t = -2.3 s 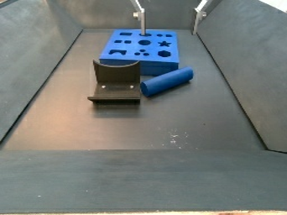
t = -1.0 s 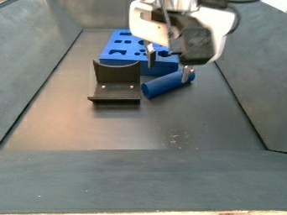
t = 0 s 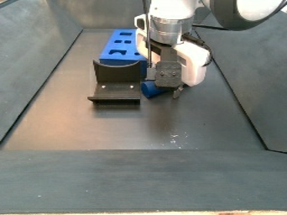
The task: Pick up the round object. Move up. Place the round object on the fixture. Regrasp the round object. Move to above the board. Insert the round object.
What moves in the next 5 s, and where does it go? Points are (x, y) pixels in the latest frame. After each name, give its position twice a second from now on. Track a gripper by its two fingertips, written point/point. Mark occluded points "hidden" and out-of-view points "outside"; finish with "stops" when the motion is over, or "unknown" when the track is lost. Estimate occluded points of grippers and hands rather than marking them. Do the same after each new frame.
blue cylinder: (168, 83) (168, 83) (167, 83) (167, 73) (168, 60) (170, 39) (169, 20) (152, 24) (135, 23) (117, 22) (114, 26)
gripper: (154, 80)/(174, 95) (157, 83)/(166, 90) (157, 85)/(167, 91) (159, 78)/(168, 84) (159, 61)/(170, 67) (161, 40)/(172, 46) (161, 23)/(174, 28) (142, 32)/(157, 35) (124, 37)/(141, 39) (109, 34)/(126, 36) (104, 22)/(122, 24)

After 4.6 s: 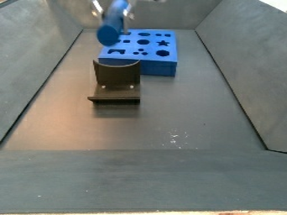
blue cylinder: (113, 22) (114, 27) (115, 32) (116, 37) (116, 55) (116, 66) stops
gripper: (105, 28)/(122, 30) (105, 21)/(122, 23) (106, 19)/(123, 20) (108, 41)/(124, 41) (109, 69)/(123, 69) (99, 71)/(131, 70) (95, 50)/(130, 49) (91, 24)/(127, 22) outside stops

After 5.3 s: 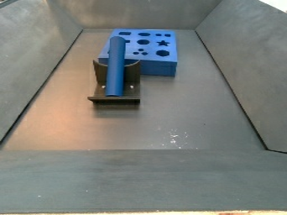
blue cylinder: (116, 66) (116, 66) (116, 66) (116, 66) (116, 66) (116, 66) (113, 64) (89, 43) (63, 18) (65, 2) (118, 1)
gripper: outside outside outside outside (96, 21)/(132, 18) (100, 45)/(133, 43) (106, 51)/(121, 51) (80, 24)/(98, 24) outside outside outside

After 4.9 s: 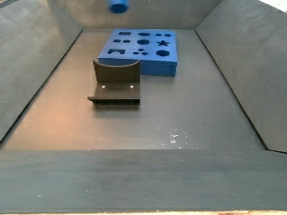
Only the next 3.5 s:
blue cylinder: (118, 1) hidden hidden (152, 1) (150, 11) (147, 20) (143, 22) (140, 28)
gripper: outside outside outside outside outside (140, 2)/(153, 3) (136, 6)/(148, 7) (134, 19)/(145, 20)

